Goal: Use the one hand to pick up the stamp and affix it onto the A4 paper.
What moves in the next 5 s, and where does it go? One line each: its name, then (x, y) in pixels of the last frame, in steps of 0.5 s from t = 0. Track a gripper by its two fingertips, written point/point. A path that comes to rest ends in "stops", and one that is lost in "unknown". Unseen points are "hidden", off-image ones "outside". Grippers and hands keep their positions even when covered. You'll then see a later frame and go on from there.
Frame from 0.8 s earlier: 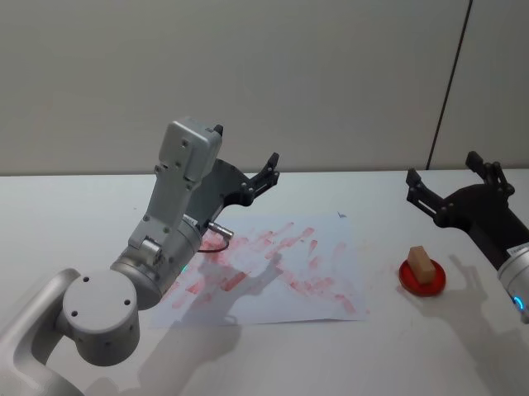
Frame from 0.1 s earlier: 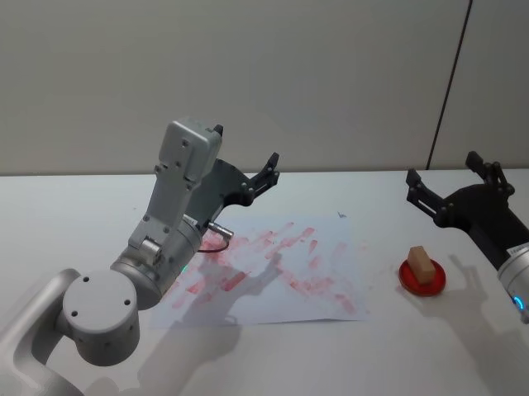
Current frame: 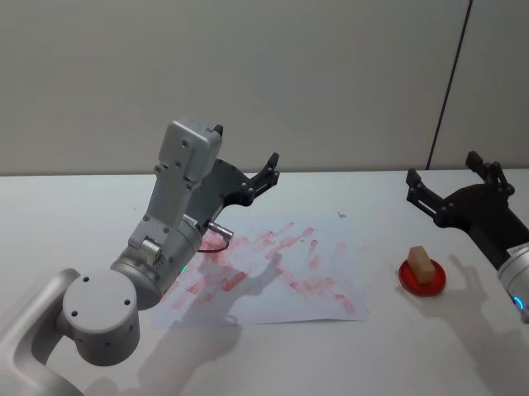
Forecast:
wooden stamp: (422, 265) (422, 265) (422, 265) (422, 265) (422, 265) (422, 265) (422, 265) (422, 265) (423, 265) (415, 253) (391, 241)
right gripper: (412, 172)/(472, 154) (412, 172)/(472, 154) (417, 207)/(478, 190) (407, 227)/(466, 208) (400, 245)/(457, 226) (401, 254)/(458, 238) (403, 261)/(456, 247) (408, 264)/(448, 253) (414, 267)/(440, 258) (408, 255)/(425, 249) (385, 243)/(401, 237)

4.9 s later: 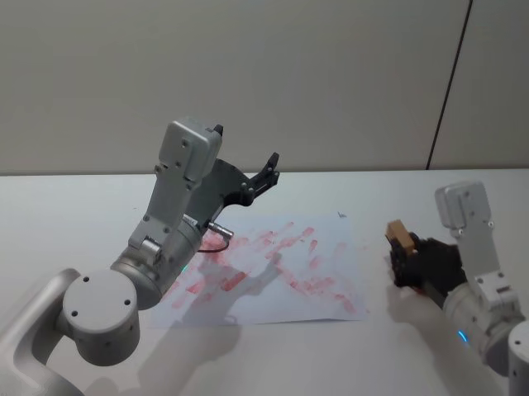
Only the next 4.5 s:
wooden stamp: (401, 239) (353, 250) (306, 261) (300, 276) (299, 259) (345, 226) (410, 236) (439, 249) (437, 257) (431, 265)
right gripper: (394, 241)/(411, 235) (347, 252)/(364, 245) (300, 263)/(317, 256) (295, 278)/(311, 272) (294, 264)/(311, 257) (339, 230)/(356, 225) (404, 241)/(421, 236) (432, 254)/(449, 249) (426, 261)/(448, 254) (414, 266)/(442, 257)

